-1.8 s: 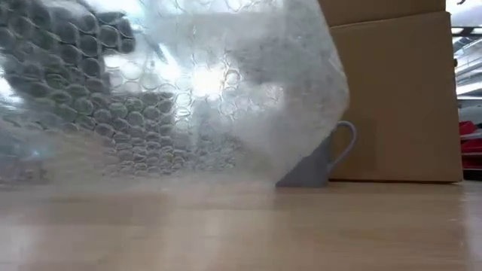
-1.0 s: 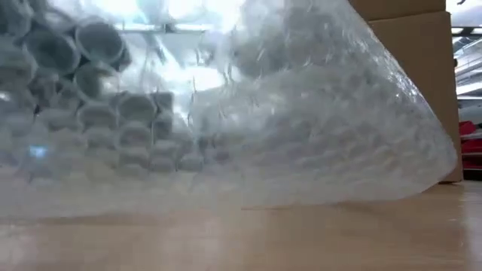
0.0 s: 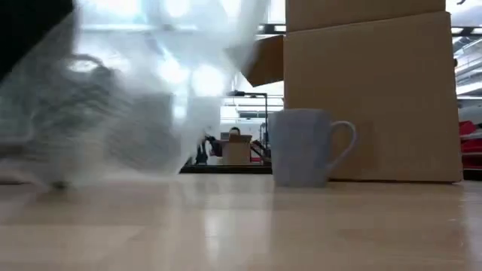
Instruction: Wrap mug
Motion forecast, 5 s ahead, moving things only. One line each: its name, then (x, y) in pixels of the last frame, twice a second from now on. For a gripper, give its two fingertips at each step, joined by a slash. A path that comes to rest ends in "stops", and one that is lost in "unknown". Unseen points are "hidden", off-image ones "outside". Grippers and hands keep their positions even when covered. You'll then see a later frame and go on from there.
clear bubble wrap sheet: (120, 94) (233, 124) (230, 134) (245, 178) (249, 188) (249, 189) (249, 191) (252, 196) (259, 203) (264, 209) (264, 209)
lavender-gray faceted mug: (305, 148) (305, 148) (305, 148) (305, 148) (305, 148) (305, 148) (305, 148) (295, 138) (278, 120) (266, 109) (273, 122)
large cardboard box: (371, 87) (371, 87) (371, 87) (371, 87) (371, 87) (365, 88) (361, 89) stops
left gripper: outside outside outside outside outside outside outside outside outside (127, 176)/(132, 174) (157, 164)/(161, 162)
right gripper: outside outside (447, 30)/(454, 28) (419, 63)/(414, 59) (336, 75)/(332, 71) (278, 92)/(286, 94) (263, 117)/(279, 117) (261, 120)/(276, 116) (253, 106)/(263, 102) (249, 99)/(256, 93) (269, 114)/(269, 105)

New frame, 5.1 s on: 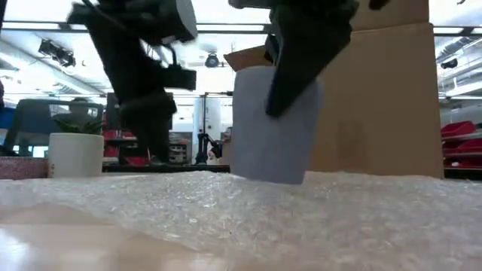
clear bubble wrap sheet: (264, 209) (264, 209) (264, 208) (268, 208) (271, 208) (272, 208) (274, 207) (277, 207) (277, 207) (268, 204) (260, 202)
lavender-gray faceted mug: (275, 125) (267, 130) (261, 138) (258, 139) (255, 141) (264, 140) (306, 136) (349, 132) (377, 127) (352, 115) (326, 102)
left gripper: (163, 162)/(167, 160) (151, 156)/(156, 154) (171, 158)/(176, 155) (114, 168)/(120, 165) (88, 151)/(94, 148) (113, 168)/(118, 165) (127, 175)/(133, 172) (141, 181)/(147, 179) (153, 185)/(160, 182) (157, 174)/(163, 171) (161, 164)/(167, 160)
right gripper: (273, 117)/(271, 107) (273, 120)/(270, 109) (265, 119)/(264, 109) (258, 116)/(258, 106) (249, 108)/(251, 100) (266, 124)/(269, 114) (318, 115)/(314, 106) (370, 105)/(359, 98) (401, 95)/(387, 89) (349, 81)/(347, 78) (297, 66)/(307, 66)

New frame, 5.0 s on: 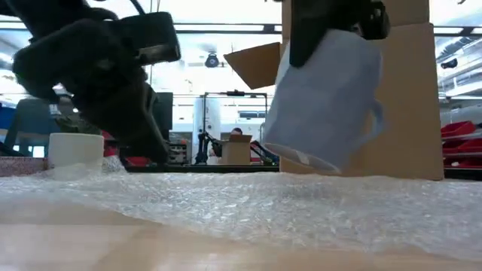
clear bubble wrap sheet: (260, 202) (260, 202) (260, 202) (260, 202) (260, 202) (260, 202) (260, 204) (267, 211) stops
lavender-gray faceted mug: (326, 102) (302, 108) (291, 132) (282, 135) (274, 138) (269, 138) (264, 138) (257, 138) (261, 138) (263, 138) (268, 137)
left gripper: (161, 164)/(167, 160) (145, 175)/(152, 171) (147, 175)/(154, 171) (159, 151)/(166, 147) (171, 127)/(179, 122) (187, 108)/(194, 104) (198, 103)/(206, 98) (200, 123)/(208, 117) (191, 113)/(197, 108) (210, 49)/(217, 44) (242, 62)/(250, 56)
right gripper: (297, 66)/(307, 66) (272, 76)/(282, 78) (261, 102)/(271, 103) (246, 82)/(258, 90) (230, 63)/(245, 77) (264, 58)/(273, 69) (308, 114)/(307, 113) (334, 136)/(329, 132) (439, 157)/(433, 149) outside outside

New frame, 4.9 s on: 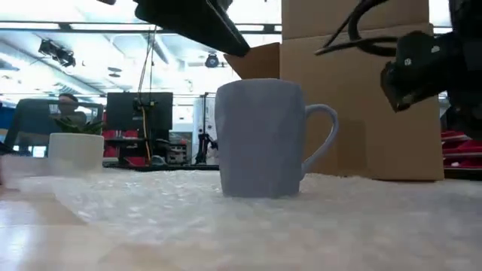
clear bubble wrap sheet: (271, 212) (267, 206) (267, 205) (257, 198) (250, 196) (247, 197) (245, 197) (249, 193) (249, 191) (249, 190) (249, 187)
lavender-gray faceted mug: (267, 138) (274, 136) (274, 137) (260, 125) (251, 125) (245, 133) (241, 140) (252, 142) stops
left gripper: (242, 56)/(249, 50) (242, 85)/(254, 80) (252, 120)/(264, 110) (228, 118)/(240, 110) (214, 121)/(225, 115) (205, 128)/(216, 122) (197, 134)/(209, 128) (209, 133)/(220, 127) (199, 88)/(219, 84) outside outside
right gripper: outside (475, 193)/(467, 189) (463, 193)/(452, 188) (466, 192)/(449, 188) (466, 192)/(446, 187) (464, 191)/(444, 186) (463, 191)/(441, 186) stops

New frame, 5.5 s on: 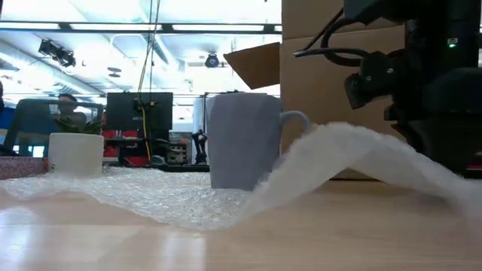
clear bubble wrap sheet: (252, 181) (248, 184) (248, 191) (252, 198) (252, 198) (252, 198) (250, 196) (256, 182) (267, 165) (274, 147) (278, 148)
left gripper: outside outside outside outside outside outside outside outside outside (132, 96)/(139, 91) (129, 136)/(138, 131)
right gripper: (453, 184)/(441, 181) (440, 167)/(426, 163) (432, 156)/(417, 152) outside outside outside outside outside (429, 150)/(422, 146) (397, 105)/(390, 102) (446, 98)/(437, 95)

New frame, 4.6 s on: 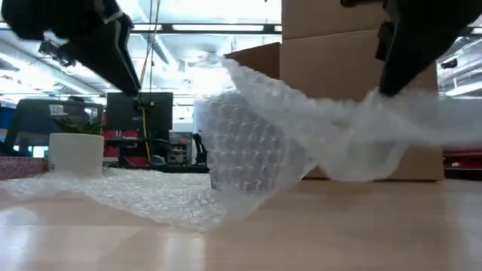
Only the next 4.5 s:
clear bubble wrap sheet: (275, 143) (279, 149) (294, 166) (286, 179) (279, 192) (271, 205) (273, 199) (286, 179) (270, 138) (241, 124)
lavender-gray faceted mug: (251, 142) (251, 142) (251, 142) (256, 141) (261, 141) stops
left gripper: (132, 96)/(139, 91) (128, 146)/(138, 141) (106, 165)/(123, 158) (121, 158)/(138, 152) (135, 151)/(152, 146) (150, 144)/(167, 139) (158, 139)/(172, 130) (163, 136)/(175, 124) stops
right gripper: (390, 96)/(383, 93) (459, 99)/(450, 96) (474, 120)/(462, 116) outside outside outside outside outside (326, 96)/(321, 88) (251, 44)/(246, 33)

